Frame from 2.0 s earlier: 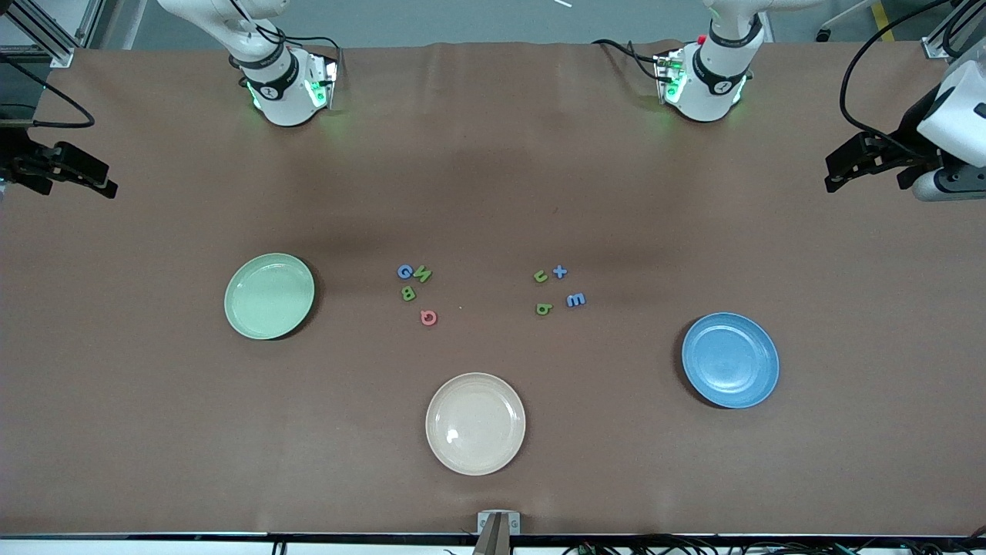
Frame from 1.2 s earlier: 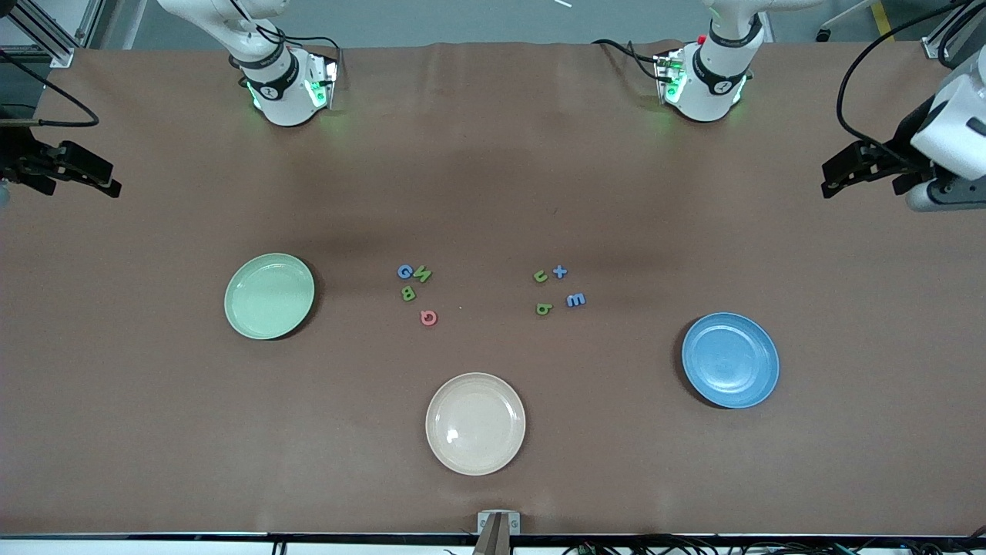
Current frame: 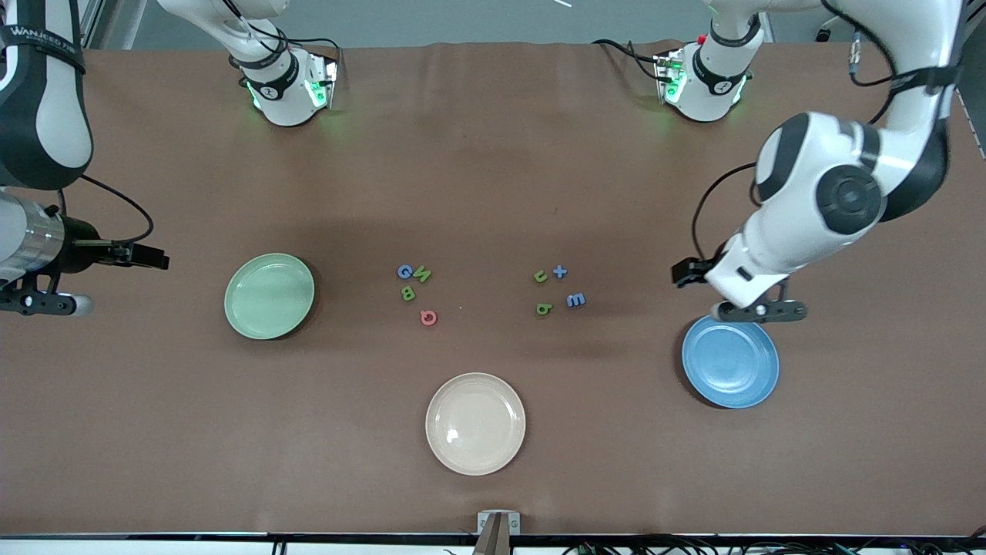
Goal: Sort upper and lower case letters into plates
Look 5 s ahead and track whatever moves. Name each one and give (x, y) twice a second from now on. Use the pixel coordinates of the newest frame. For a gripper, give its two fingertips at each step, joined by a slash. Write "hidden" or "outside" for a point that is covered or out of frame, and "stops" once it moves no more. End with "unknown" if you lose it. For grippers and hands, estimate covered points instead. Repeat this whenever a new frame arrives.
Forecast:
blue letter m: (575, 299) (575, 299) hidden hidden hidden hidden hidden hidden hidden (727, 350) (727, 350)
robot's left gripper: (681, 283)/(730, 283) (589, 301)/(632, 298) (563, 307)/(601, 302) (563, 306)/(592, 301) (568, 305)/(588, 302) (591, 324)/(607, 321) (703, 349)/(721, 347) (728, 349)/(750, 347) (703, 352)/(744, 347) (612, 330)/(653, 323) (553, 314)/(591, 305)
robot's right gripper: (116, 260)/(167, 263) (233, 296)/(278, 305) (323, 311)/(365, 321) (366, 325)/(406, 334) (389, 321)/(426, 330) (403, 318)/(437, 328) (410, 319)/(440, 329) (417, 319)/(440, 327) (420, 319)/(438, 325) (413, 320)/(427, 325) (308, 322)/(324, 325)

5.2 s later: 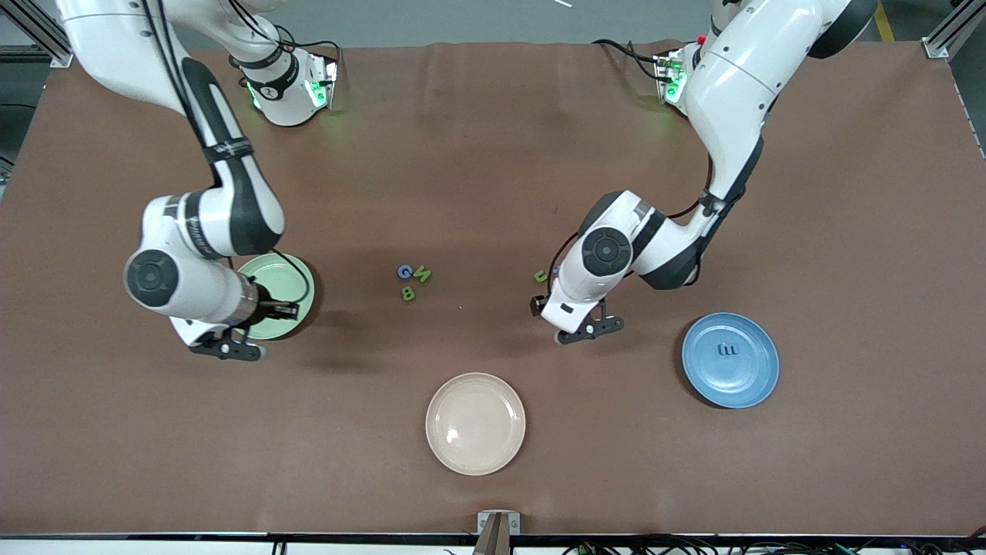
green letter B: (408, 293) (408, 293) (408, 293) (408, 293) (408, 293) hidden hidden (408, 293) (409, 294) (413, 304) (417, 315)
robot's left gripper: (542, 312)/(576, 303) (534, 314)/(562, 306) (532, 314)/(556, 307) (530, 311)/(552, 305) (535, 317)/(550, 312) (594, 349)/(611, 344) (677, 351)/(694, 348) (715, 353)/(732, 349) (696, 351)/(730, 346) (670, 337)/(712, 332) (602, 312)/(642, 301)
robot's right gripper: (278, 313)/(293, 315) (271, 292)/(285, 294) (272, 278)/(286, 280) (255, 279)/(286, 283) (294, 291)/(333, 297) (359, 296)/(397, 301) (386, 295)/(420, 300) (399, 291)/(426, 295) (402, 292)/(424, 295) (405, 295)/(419, 296) (395, 304)/(396, 304)

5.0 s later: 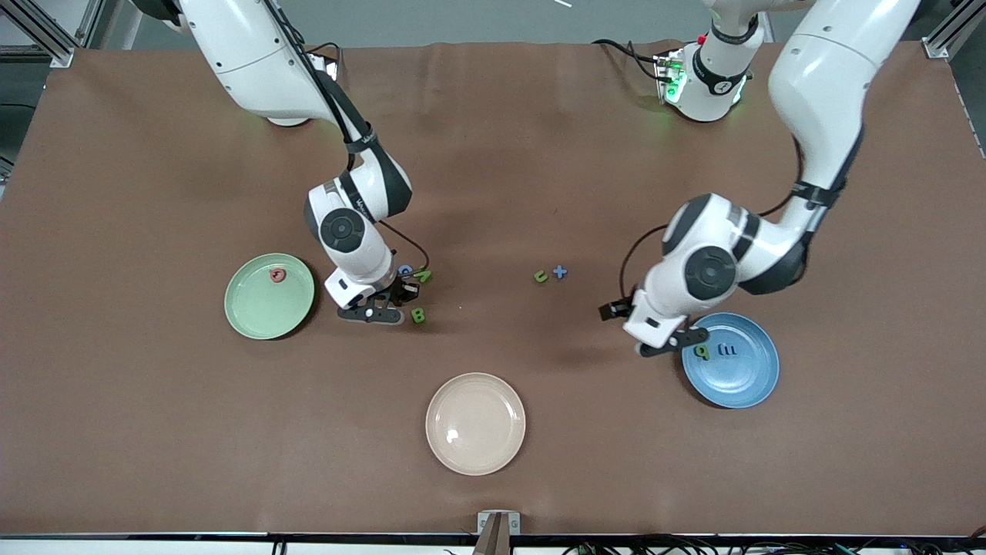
green letter B: (417, 315) (417, 315) (417, 314) (416, 313) (415, 311) (414, 310) (397, 313) (330, 319) (289, 293) (293, 284) (294, 282)
robot's left gripper: (608, 313)/(648, 302) (563, 298)/(595, 283) (556, 290)/(579, 276) (554, 285)/(573, 273) (552, 282)/(568, 272) (552, 279)/(565, 271) (554, 278)/(563, 272) (577, 303)/(586, 297) (648, 342)/(658, 337) (724, 355)/(735, 352) (727, 353)/(743, 350)
robot's right gripper: (398, 303)/(398, 303) (387, 312)/(409, 314) (398, 306)/(434, 310) (407, 309)/(433, 311) (406, 310)/(430, 311) (411, 313)/(424, 313) (403, 317)/(415, 317) (313, 321)/(326, 319) (287, 289)/(299, 287) (289, 280)/(301, 278) (276, 281)/(304, 278)

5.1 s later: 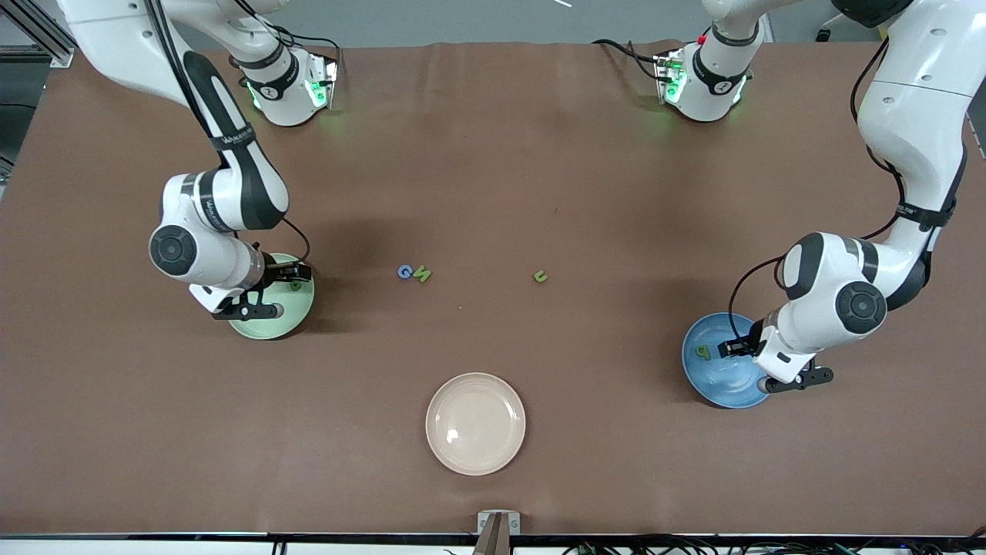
blue letter G: (405, 271) (405, 271) hidden hidden hidden (405, 271) (402, 273) hidden hidden hidden (250, 302)
robot's left gripper: (725, 354)/(747, 349) (692, 347)/(732, 340) (602, 318)/(641, 308) (545, 291)/(577, 279) (529, 284)/(555, 270) (530, 282)/(547, 272) (538, 296)/(547, 290) (595, 337)/(605, 332) (678, 346)/(690, 342) (739, 349)/(751, 346) (728, 349)/(740, 347)
robot's right gripper: (271, 279)/(306, 278) (337, 270)/(376, 277) (372, 273)/(408, 281) (378, 274)/(414, 282) (386, 268)/(422, 277) (391, 268)/(421, 275) (398, 271)/(415, 274) (379, 270)/(395, 274) (295, 289)/(313, 290) (239, 300)/(257, 299) (232, 301)/(252, 299)

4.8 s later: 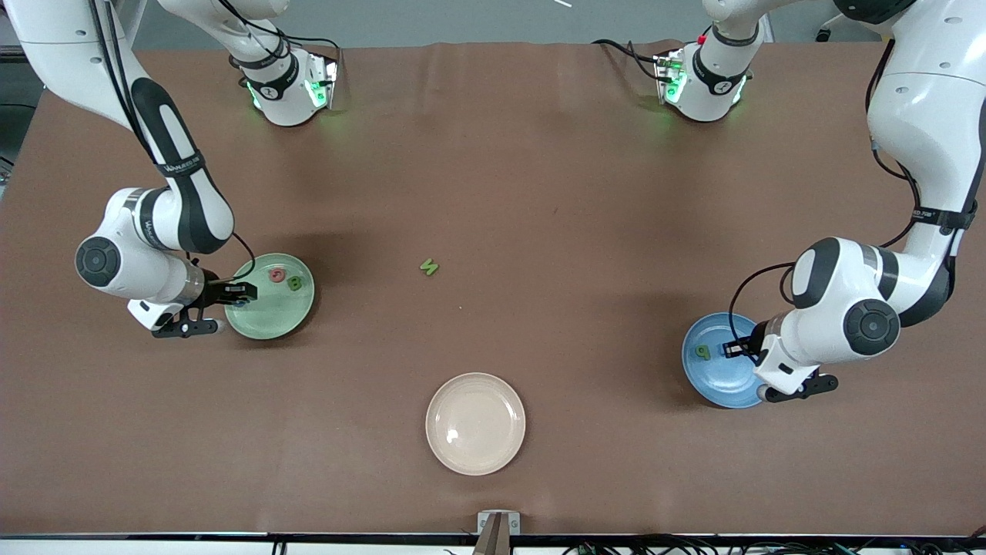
robot's left gripper: (731, 349)/(742, 347) (733, 349)/(745, 346) (728, 348)/(746, 344) (723, 353)/(762, 345) (733, 356)/(779, 350) (782, 333)/(839, 325) (808, 262)/(871, 248) (824, 221)/(889, 212) (854, 210)/(918, 203) (838, 194)/(904, 190) (835, 194)/(900, 190)
robot's right gripper: (232, 301)/(249, 299) (226, 300)/(258, 296) (243, 294)/(279, 292) (315, 279)/(353, 285) (372, 262)/(407, 277) (403, 251)/(432, 274) (418, 256)/(441, 275) (426, 262)/(436, 270) (377, 280)/(388, 287) (271, 302)/(284, 306) (264, 301)/(277, 305)

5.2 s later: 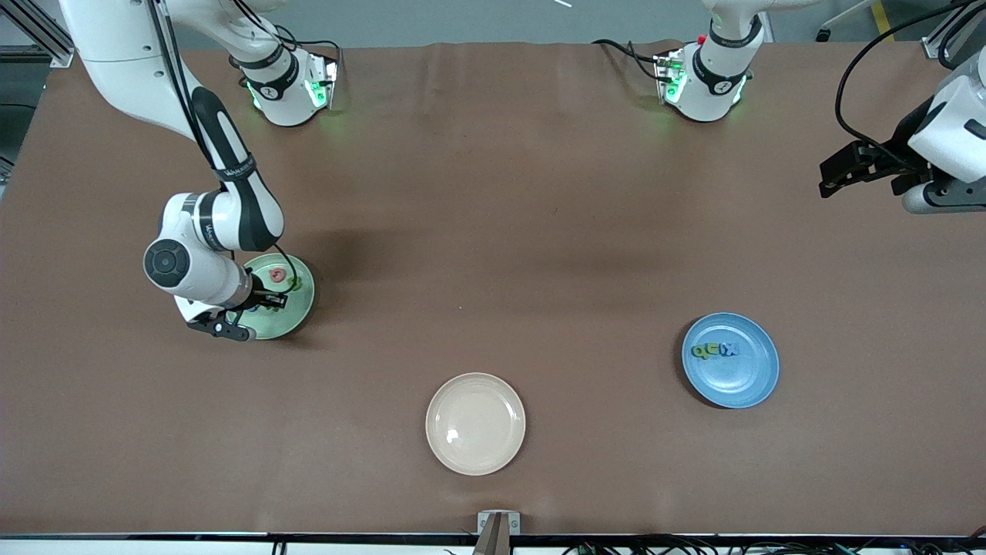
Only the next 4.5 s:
robot's right gripper: (267, 301)/(281, 304) (231, 296)/(271, 300) (150, 269)/(202, 273) (82, 270)/(138, 274) (82, 271)/(138, 276) (74, 264)/(131, 269) (55, 231)/(113, 236) (55, 210)/(112, 216) (54, 186)/(112, 191) (51, 176)/(109, 181)

